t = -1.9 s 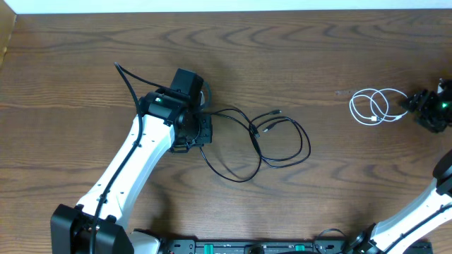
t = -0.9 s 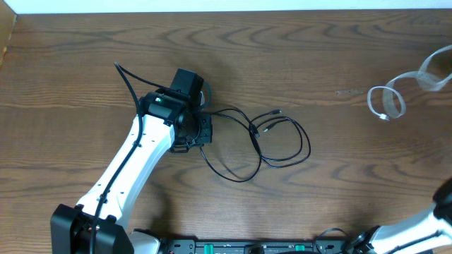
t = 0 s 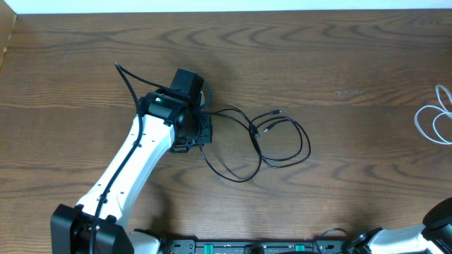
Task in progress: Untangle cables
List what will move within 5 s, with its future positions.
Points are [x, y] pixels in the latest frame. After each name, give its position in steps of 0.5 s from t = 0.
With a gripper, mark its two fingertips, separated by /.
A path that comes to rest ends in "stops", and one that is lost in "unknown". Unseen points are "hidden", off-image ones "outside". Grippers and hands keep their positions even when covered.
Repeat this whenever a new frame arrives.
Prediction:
loose black cable: [229, 142] [230, 141] [237, 138] [232, 115] [228, 98] [222, 98] [218, 97] [217, 98] [216, 107] [218, 109] [249, 80]
coiled black cable: [281, 138] [281, 138] [281, 138] [279, 137] [271, 138] [262, 141] [262, 141] [262, 141] [262, 140] [262, 138] [262, 134]
robot's left gripper: [201, 139]/[203, 138] [206, 136]/[208, 136] [244, 125]/[245, 125] [253, 81]/[254, 82] [232, 60]/[233, 61] [223, 58]/[224, 58] [216, 54]/[217, 54] [216, 55]/[217, 55] [198, 66]/[201, 66] [179, 108]/[192, 106] [181, 115]/[194, 113]
robot's right gripper: outside [442, 59]/outside [323, 84]/[351, 86] [276, 129]/[299, 118] [262, 135]/[283, 125] [246, 154]/[257, 130] [228, 162]/[228, 139] [216, 162]/[215, 159] [222, 154]/[222, 154] [244, 124]/[244, 124] [287, 23]/[287, 23]

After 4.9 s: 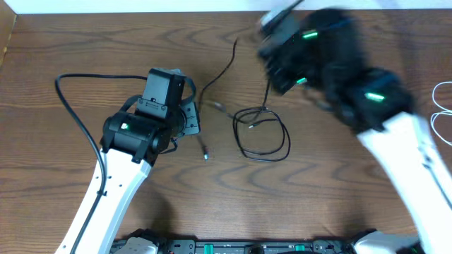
loose black cable: [230, 86] [327, 57] [388, 61] [425, 74] [438, 93] [426, 102] [420, 104] [422, 101] stops
coiled black cable: [261, 133] [264, 135] [264, 135] [264, 135] [264, 135] [264, 135] [264, 135] [265, 135] [265, 135] [264, 137] [257, 144]
robot's left gripper: [181, 115]/[193, 113] [180, 119]/[193, 117] [179, 123]/[192, 122] [179, 125]/[191, 123] [179, 125]/[191, 123] [179, 125]/[191, 123] [180, 128]/[198, 124] [211, 132]/[227, 131] [230, 141]/[245, 142] [227, 145]/[242, 146] [215, 144]/[226, 144]
robot's right gripper: [265, 48]/[265, 48] outside outside outside outside outside [365, 70]/[394, 82] [301, 112]/[324, 113] [286, 131]/[299, 129] [278, 130]/[286, 128] [277, 139]/[277, 139]

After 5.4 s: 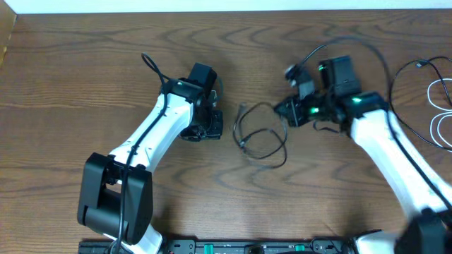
coiled black cable: [260, 135] [275, 126] [275, 126] [275, 126] [275, 126] [277, 128] [275, 136] [261, 142] stops
robot's left gripper: [207, 136]/[218, 136] [204, 136]/[216, 135] [207, 132]/[223, 131] [206, 133]/[223, 132] [206, 134]/[223, 132] [206, 134]/[223, 133] [206, 134]/[223, 133] [206, 134]/[223, 133] [210, 134]/[231, 133] [224, 143]/[244, 145] [220, 161]/[241, 156]
robot's right gripper: [275, 108]/[275, 108] [291, 117]/[294, 115] [291, 128]/[301, 127] [301, 127]/[314, 129] [306, 129]/[316, 131] [308, 132]/[315, 134] [310, 138]/[310, 138] [287, 121]/[287, 121] [285, 124]/[291, 124] [291, 129]/[296, 128] [291, 129]/[297, 128]

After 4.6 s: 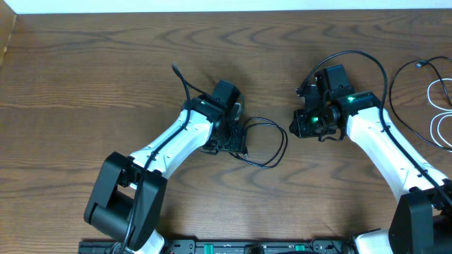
coiled black cable: [258, 143] [258, 143] [258, 143] [258, 144] [258, 145] [258, 145] [257, 145] [254, 145] [248, 142] [245, 141] [244, 141]
robot's left gripper: [224, 145]/[244, 148] [223, 160]/[243, 154] [233, 165]/[249, 158] [234, 164]/[245, 160] [240, 164]/[241, 163] [240, 145]/[241, 144] [211, 153]/[224, 150] [193, 151]/[206, 148] [198, 142]/[211, 138] [208, 145]/[226, 140] [220, 146]/[236, 141]
robot's right gripper: [291, 129]/[297, 128] [292, 129]/[297, 129] [292, 129]/[297, 129] [292, 131]/[297, 131] [292, 131]/[297, 131] [291, 131]/[298, 131] [285, 132]/[296, 132] [275, 153]/[283, 154] [267, 151]/[273, 151] [260, 153]/[265, 153] [260, 153]/[265, 153]

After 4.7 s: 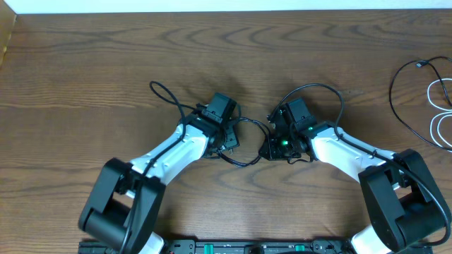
coiled black cable: [244, 141] [245, 141] [245, 142] [246, 140] [250, 122] [252, 124] [255, 125] [267, 120] [323, 91] [431, 55] [424, 77]
robot's left gripper: [216, 144]/[233, 139] [223, 146]/[236, 142] [231, 148]/[236, 147] [234, 142]/[236, 141] [234, 131]/[237, 130] [233, 133]/[236, 132] [233, 133]/[236, 133] [223, 136]/[244, 135] [217, 143]/[238, 140] stops
robot's right gripper: [260, 153]/[265, 153] [260, 153]/[265, 153] [261, 155]/[266, 156] [260, 156]/[266, 156] [258, 128]/[268, 127] [273, 129]/[282, 129] [269, 122]/[269, 122] [267, 118]/[267, 118] [354, 33]/[354, 33] outside outside

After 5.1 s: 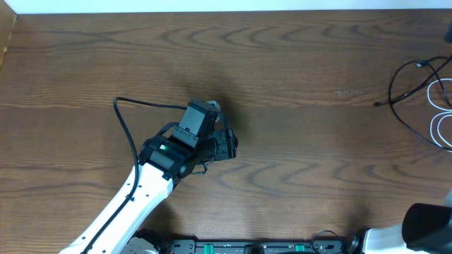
coiled black cable: [422, 82] [422, 93] [422, 105] stops
robot's left gripper: [216, 144]/[237, 142] [216, 144]/[237, 142] [209, 140]/[233, 138] [174, 139]/[205, 133] [144, 169]/[179, 157] [140, 164]/[177, 155] [136, 171]/[174, 166] stops
robot's right gripper: outside outside [408, 56]/[429, 70] [335, 81]/[368, 85] [324, 106]/[358, 107] [328, 128]/[365, 125] [342, 148]/[385, 141] [341, 156]/[384, 150] [341, 156]/[384, 150] [346, 156]/[389, 151] [355, 145]/[402, 138]

